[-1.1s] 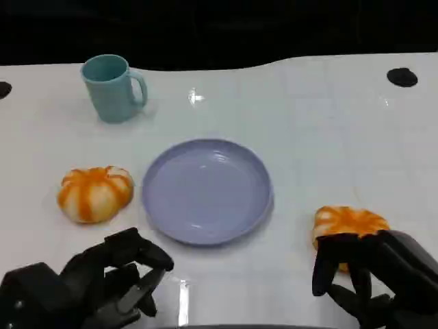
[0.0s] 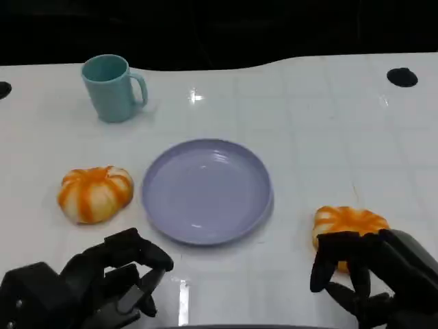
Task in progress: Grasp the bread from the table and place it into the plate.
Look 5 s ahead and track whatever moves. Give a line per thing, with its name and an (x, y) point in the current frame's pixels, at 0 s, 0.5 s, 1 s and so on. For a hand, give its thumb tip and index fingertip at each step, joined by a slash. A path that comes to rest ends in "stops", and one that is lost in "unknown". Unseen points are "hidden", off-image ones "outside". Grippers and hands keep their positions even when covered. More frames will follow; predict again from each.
orange striped bread roll: (350, 238) (350, 238) (350, 238) (350, 238) (350, 238) (346, 235) (334, 225) (327, 216) (300, 194) (272, 179) (246, 178)
left robot hand: (162, 271)/(170, 266) (162, 271)/(170, 266) (162, 271)/(171, 267) (164, 271)/(172, 267) (165, 271)/(173, 267) (166, 270)/(174, 267) (167, 271)/(175, 267) (168, 271)/(175, 268) (168, 272)/(176, 269) (171, 274)/(179, 270) (174, 275)/(183, 271)
right robot hand: (326, 286)/(315, 289) (325, 281)/(301, 250) (329, 279)/(300, 230) (336, 280)/(308, 223) (343, 281)/(316, 216) (338, 271)/(317, 214) (321, 252)/(306, 212) (316, 248)/(302, 212) (290, 225)/(276, 190) (262, 210)/(249, 178) (237, 209)/(222, 177)

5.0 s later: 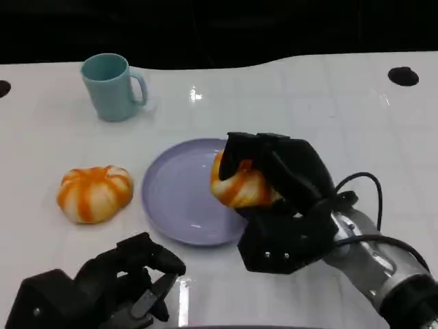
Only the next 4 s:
orange striped bread roll: (246, 178) (232, 189) (211, 210) stops
right robot hand: (237, 209)/(222, 177) (224, 214)/(201, 172) (207, 214)/(189, 154) (219, 227)/(197, 164) (249, 240)/(222, 185) (271, 256)/(247, 237) (292, 274)/(273, 263) (314, 292)/(298, 288) (327, 303)/(313, 304)

